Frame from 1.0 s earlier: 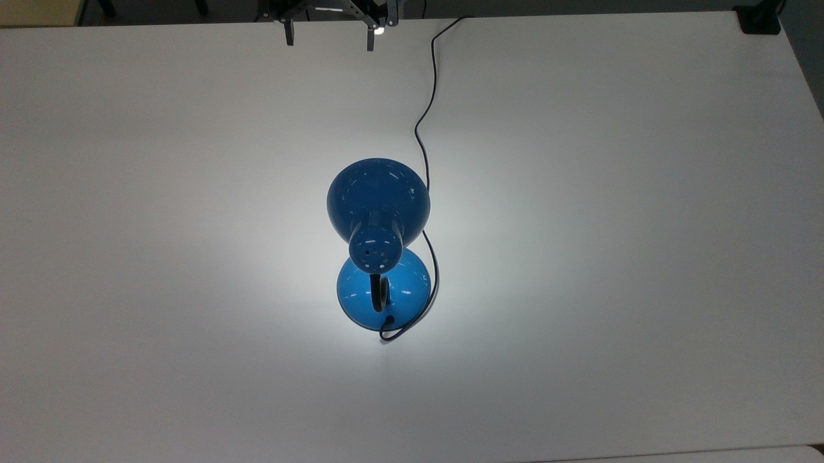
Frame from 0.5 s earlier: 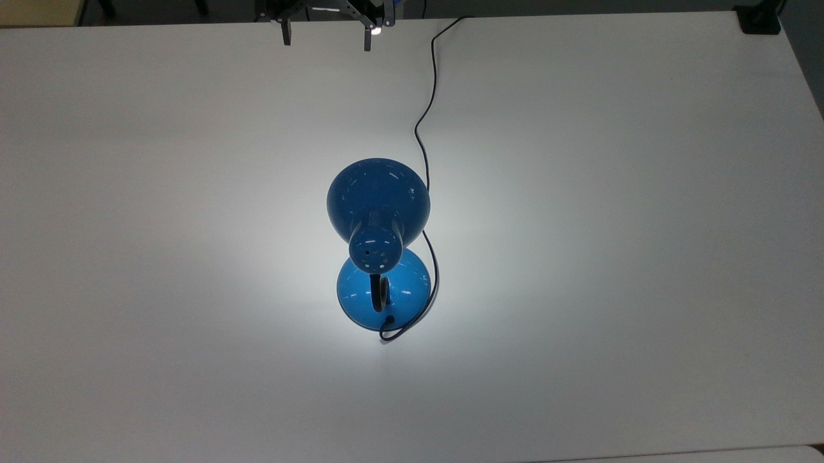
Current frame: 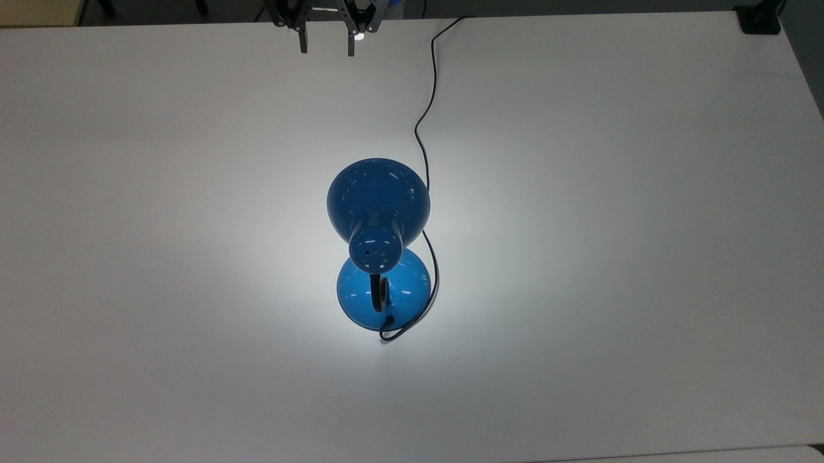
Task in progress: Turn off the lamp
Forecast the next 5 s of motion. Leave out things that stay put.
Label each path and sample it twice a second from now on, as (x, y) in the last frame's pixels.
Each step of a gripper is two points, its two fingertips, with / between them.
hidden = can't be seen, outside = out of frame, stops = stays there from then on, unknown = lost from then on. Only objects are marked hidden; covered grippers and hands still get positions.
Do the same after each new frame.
black two-finger gripper: (304, 53)/(350, 55) (327, 63)/(334, 63) (342, 126)/(348, 126) (353, 178)/(359, 178) (358, 216)/(364, 216) (364, 234)/(371, 234) (374, 246)/(381, 246) (378, 251)/(385, 251) (376, 249)/(383, 249) (370, 228)/(376, 228) (353, 148)/(360, 148)

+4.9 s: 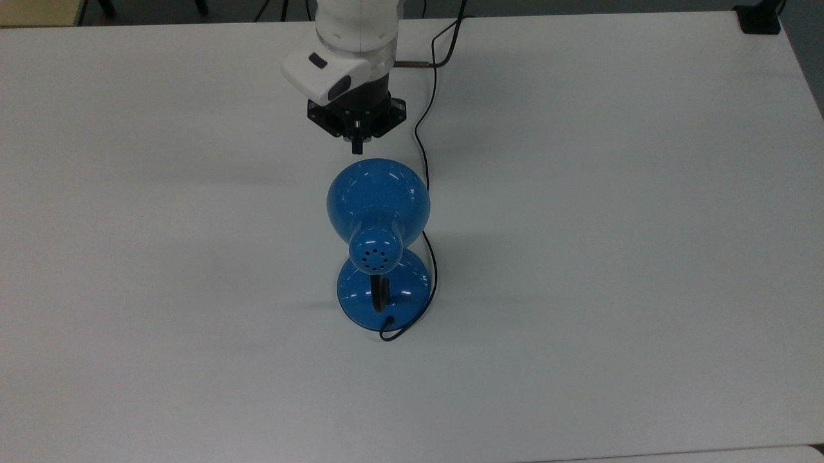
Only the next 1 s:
black two-finger gripper: (354, 153)/(360, 153) (348, 103)/(354, 103) (332, 72)/(361, 73)

